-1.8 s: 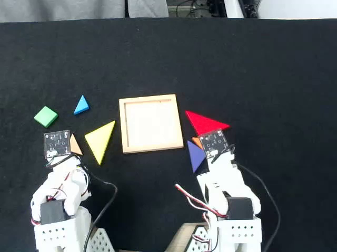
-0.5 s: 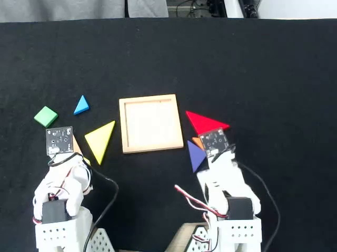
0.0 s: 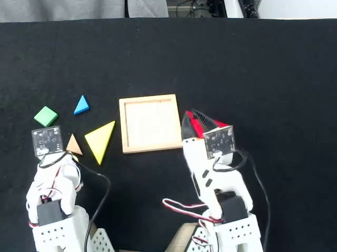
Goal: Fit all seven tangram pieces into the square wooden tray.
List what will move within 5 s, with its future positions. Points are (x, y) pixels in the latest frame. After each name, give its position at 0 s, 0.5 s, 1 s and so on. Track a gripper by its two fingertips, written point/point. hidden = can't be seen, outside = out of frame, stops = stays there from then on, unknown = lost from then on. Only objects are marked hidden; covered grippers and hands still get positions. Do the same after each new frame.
left gripper: (69, 159)/(74, 161) (65, 160)/(71, 162) (69, 154)/(82, 160) (74, 149)/(94, 159) (80, 147)/(106, 159) (81, 141)/(113, 154) (77, 134)/(113, 144) (80, 134)/(112, 144) (80, 135)/(110, 145) (81, 135)/(110, 145) (81, 135)/(107, 144)
right gripper: (186, 113)/(193, 110) (191, 127)/(211, 123) (192, 128)/(211, 125) stops

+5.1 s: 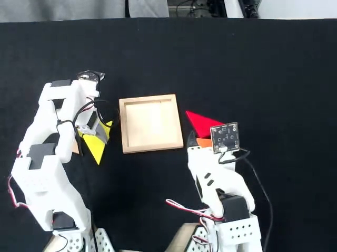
yellow large triangle: (97, 140) (110, 146) (112, 147) (115, 148) (115, 131) (157, 130) (159, 129) (158, 129) (152, 140) (152, 139) (151, 137)
left gripper: (81, 134)/(106, 144) (94, 139)/(116, 153) (102, 141)/(117, 151) (111, 143)/(118, 150) (110, 128)/(116, 134) (153, 128)/(155, 136) (153, 127)/(156, 136) (151, 129)/(154, 138) (145, 136)/(146, 145) (145, 135)/(146, 145) (146, 130)/(147, 139)
right gripper: (192, 130)/(212, 127) (192, 130)/(212, 127) (192, 130)/(212, 127) (192, 130)/(212, 127) (201, 130)/(221, 128) (232, 122)/(252, 127) stops

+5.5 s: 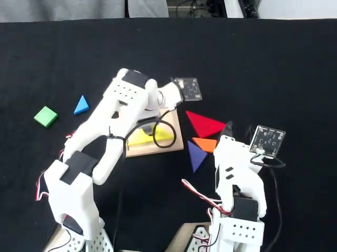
yellow large triangle: (150, 135) (150, 135) (152, 140) (154, 145) (156, 149) stops
square wooden tray: (151, 127) (151, 127) (152, 127) (153, 131) (154, 135) stops
left gripper: (146, 125)/(148, 134) (147, 113)/(145, 118) (150, 120)/(147, 123) (153, 127)/(149, 130) (151, 119)/(147, 123) (92, 115)/(88, 120) (78, 142)/(74, 146) (84, 148)/(81, 153) (90, 148)/(88, 155) (96, 148)/(96, 156) (97, 147)/(98, 156)
right gripper: (231, 121)/(251, 125) (231, 121)/(251, 125) (231, 121)/(251, 125) (231, 121)/(251, 125) (230, 121)/(250, 125) (220, 122)/(240, 124) (213, 135)/(233, 135) (210, 137)/(228, 133) (207, 135)/(223, 127) (205, 134)/(219, 121) (204, 134)/(217, 119)

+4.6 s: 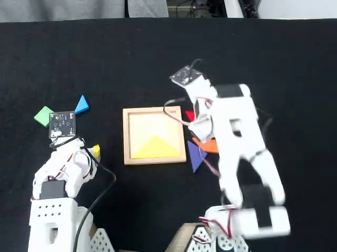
red large triangle: (204, 124) (204, 124) (204, 124) (204, 124) (203, 125) (204, 125) (206, 118) (199, 103) (170, 101) (138, 120) (134, 128)
right gripper: (204, 133)/(218, 120) (204, 134)/(216, 119) (204, 134)/(216, 119) (204, 135)/(215, 119) (203, 134)/(213, 119) (205, 133)/(212, 121) (207, 122)/(212, 115) (199, 107)/(206, 102) (168, 102)/(176, 100) (134, 120)/(142, 119) (130, 127)/(138, 126)

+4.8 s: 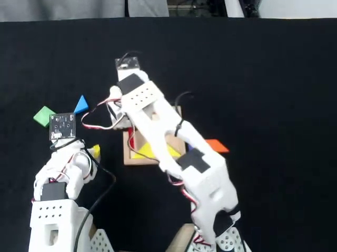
red large triangle: (133, 127) (134, 129) (135, 131) (137, 131) (139, 131) (140, 131) (138, 134) stops
right gripper: (130, 125)/(137, 124) (130, 128)/(138, 127) (130, 131)/(139, 130) (128, 130)/(143, 128) (133, 128)/(148, 125) (142, 126)/(152, 123) (143, 121)/(151, 118) (149, 125)/(156, 122) (153, 131)/(160, 129) (153, 131)/(160, 129) (157, 125)/(164, 122)

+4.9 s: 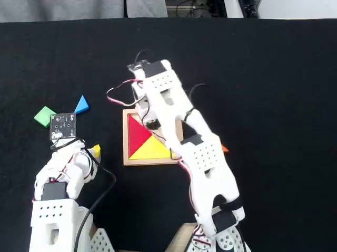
right gripper: (151, 128)/(158, 125) (173, 117)/(182, 114) (196, 105)/(205, 102) (207, 112)/(218, 107) (209, 136)/(220, 128) (210, 147)/(221, 136) (209, 153)/(219, 138) (207, 155)/(217, 139) (206, 156)/(215, 140) (206, 158)/(216, 141) (207, 158)/(216, 142)

